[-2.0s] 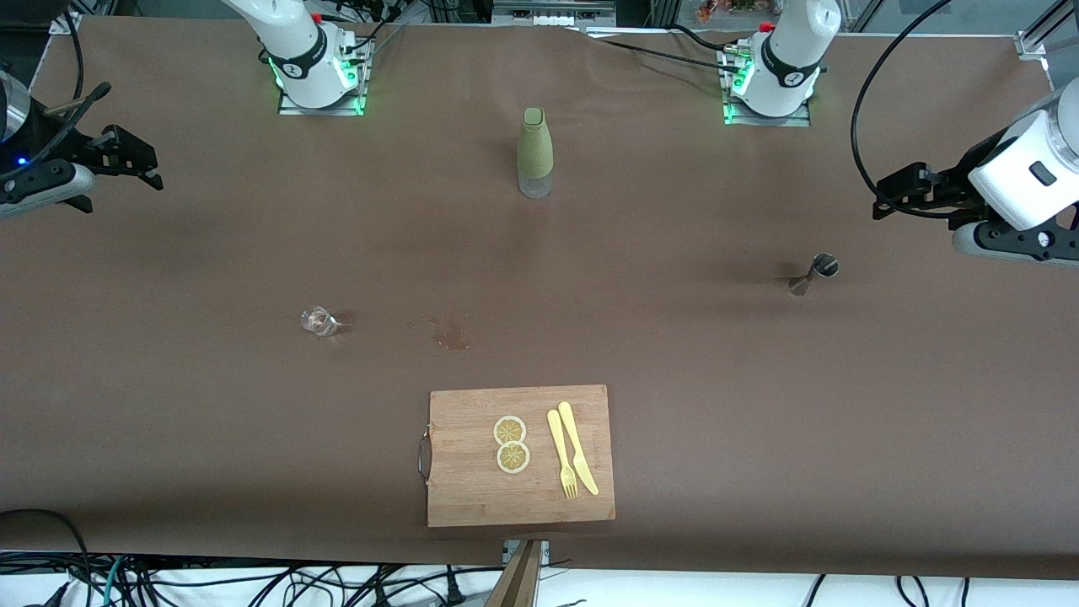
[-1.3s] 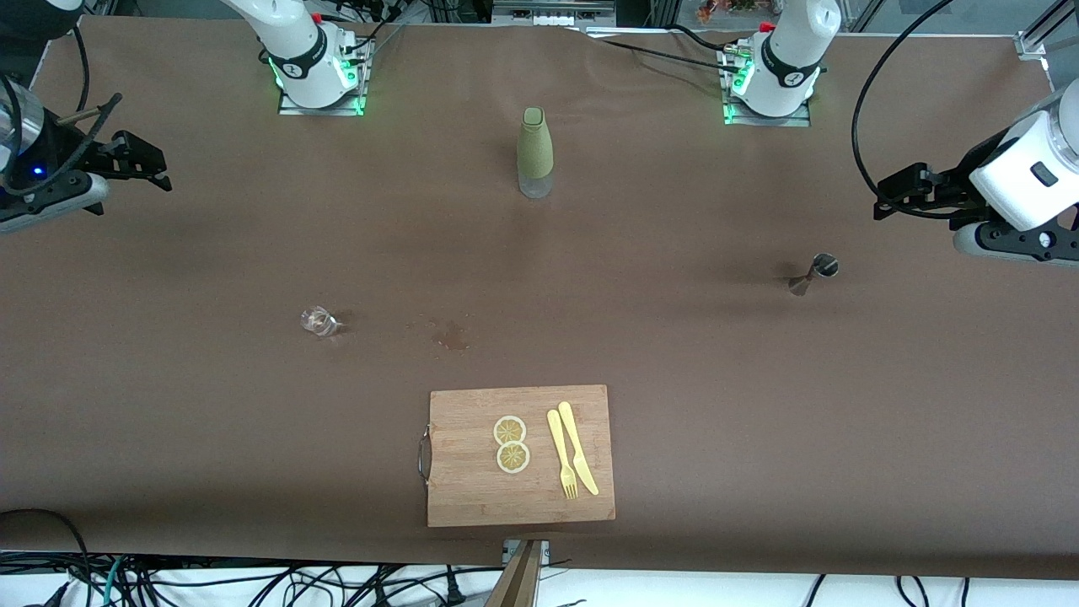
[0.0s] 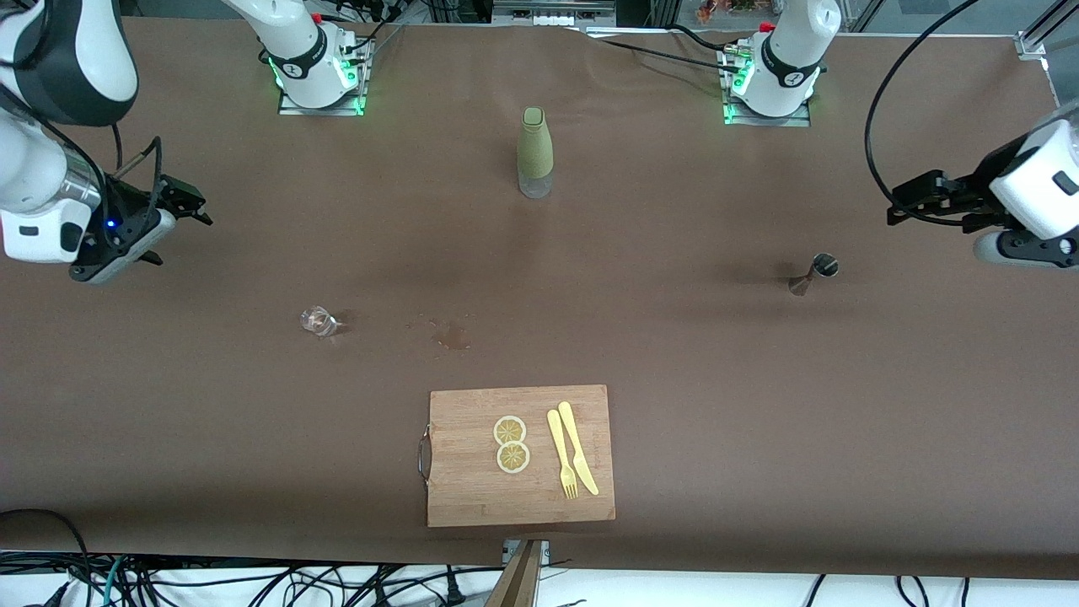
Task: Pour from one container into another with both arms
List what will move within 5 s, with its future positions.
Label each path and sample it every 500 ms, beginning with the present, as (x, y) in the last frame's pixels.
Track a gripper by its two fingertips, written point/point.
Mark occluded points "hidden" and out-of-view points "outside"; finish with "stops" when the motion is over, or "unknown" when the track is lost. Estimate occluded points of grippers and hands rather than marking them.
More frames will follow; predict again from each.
robot's left gripper: (890, 223)/(960, 230) (934, 239)/(998, 240) (982, 252)/(1030, 267) (957, 252)/(974, 293) (904, 262)/(899, 307) (862, 255)/(862, 299) (844, 257)/(852, 299) (822, 259)/(829, 301) (806, 259)/(812, 300) (802, 263)/(806, 296) (800, 275)/(801, 285)
robot's right gripper: (157, 258)/(204, 221) (181, 285)/(209, 239) (229, 308)/(242, 259) (263, 319)/(269, 272) (286, 331)/(288, 287) (306, 348)/(307, 306) (323, 346)/(323, 304) (329, 340)/(328, 299) (330, 340)/(330, 300) (334, 338)/(334, 302) (337, 333)/(337, 306)

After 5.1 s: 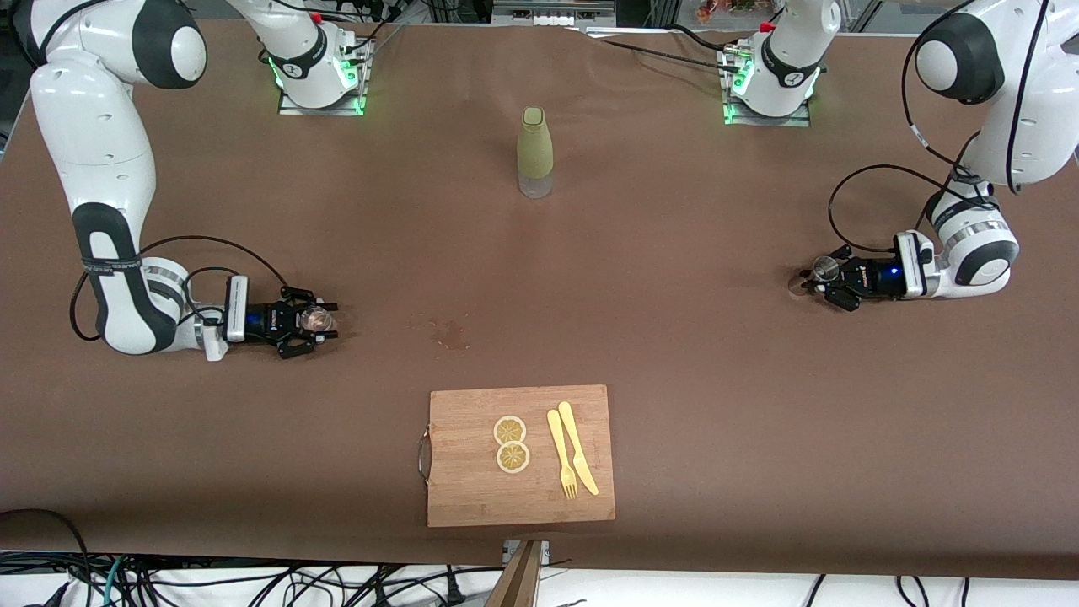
small clear glass: (319, 320) (315, 320) (313, 320) (311, 321) (307, 324) (303, 325) (309, 318) (332, 305) (353, 279) (369, 272) (383, 273)
metal jigger: (814, 273) (810, 276) (757, 291) (672, 308) (578, 304) (515, 288) (474, 283) (455, 288) (442, 290) (433, 291) (427, 294)
robot's left gripper: (800, 275)/(801, 285) (796, 275)/(797, 285) (741, 291)/(742, 301) (662, 309)/(662, 320) (569, 304)/(569, 314) (505, 288)/(505, 298) (466, 286)/(466, 296) (451, 291)/(450, 301) (437, 294)/(437, 304) (425, 295)/(426, 305) (423, 296)/(423, 307)
robot's right gripper: (337, 333)/(337, 307) (339, 329)/(339, 311) (339, 327)/(339, 313) (339, 326)/(339, 314) (336, 330)/(336, 319) (335, 332)/(335, 321) (342, 329)/(342, 316) (368, 317)/(369, 303) (385, 291)/(387, 278) (403, 284)/(405, 271) (404, 287)/(407, 274)

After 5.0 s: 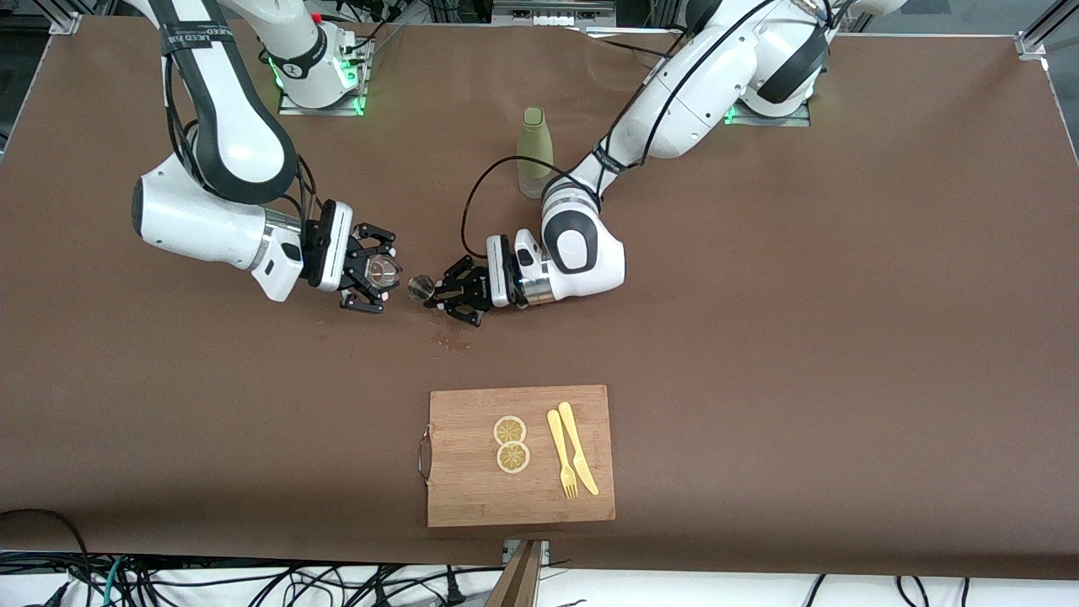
small clear glass: (383, 273) (389, 272) (397, 272) (406, 278) (406, 278) (406, 279) (406, 280) (401, 281) (382, 281) (351, 290) (331, 307)
metal jigger: (427, 293) (428, 295) (430, 297) (432, 298) (435, 305) (435, 305) (435, 305) (436, 306) (462, 316) (541, 312) (661, 298)
robot's left gripper: (422, 296)/(423, 306) (427, 299)/(428, 309) (427, 299)/(428, 309) (428, 301)/(429, 311) (433, 307)/(434, 317) (433, 307)/(434, 317) (433, 307)/(434, 317) (432, 307)/(434, 317) (458, 322)/(460, 332) (534, 314)/(534, 325) (675, 309)/(674, 319)
robot's right gripper: (405, 287)/(407, 274) (408, 286)/(411, 273) (417, 287)/(420, 274) (424, 293)/(427, 281) (423, 294)/(426, 281) (420, 294)/(423, 282) (420, 295)/(423, 282) (420, 298)/(424, 285) (406, 299)/(411, 286) (381, 311)/(387, 296) (365, 332)/(370, 317)

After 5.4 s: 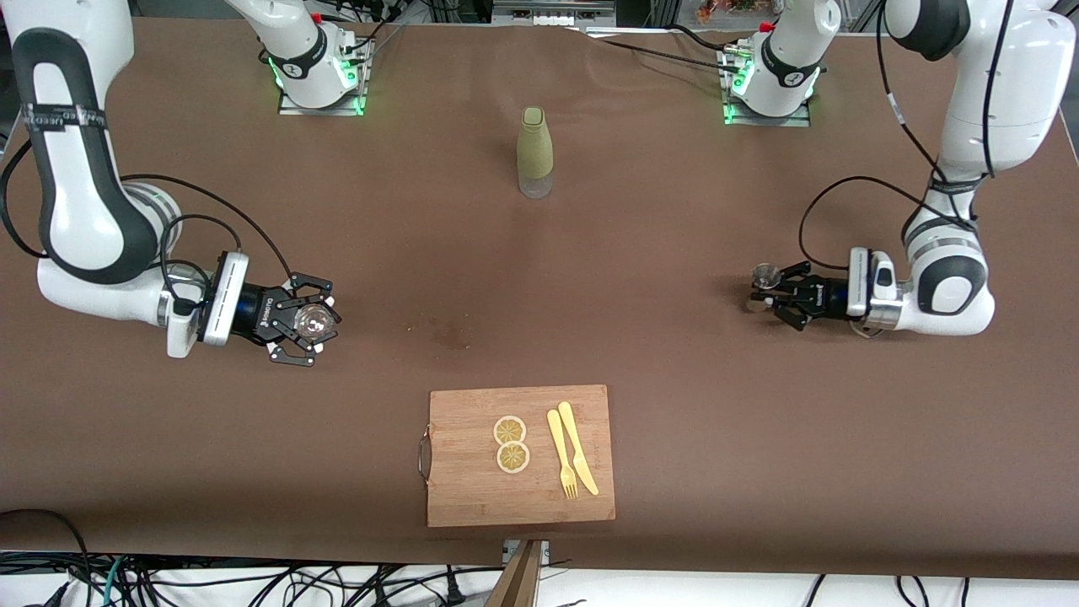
metal jigger: (759, 287) (791, 273) (805, 267) (808, 266) stops
robot's left gripper: (750, 287)/(749, 297) (788, 270)/(787, 279) (796, 265)/(795, 274) (800, 266)/(799, 276) (839, 264)/(835, 300) (885, 266)/(879, 310) (895, 256)/(905, 298) (860, 242)/(890, 274) (829, 237)/(877, 259) (878, 235)/(936, 254) (913, 235)/(985, 244)
robot's right gripper: (349, 337)/(353, 323) (332, 332)/(334, 320) (336, 326)/(337, 314) (336, 323)/(337, 311) (339, 322)/(340, 309) (329, 335)/(332, 298) (301, 339)/(306, 299) (222, 338)/(227, 292) (146, 308)/(164, 255) (101, 256)/(147, 211) (106, 215)/(167, 183)

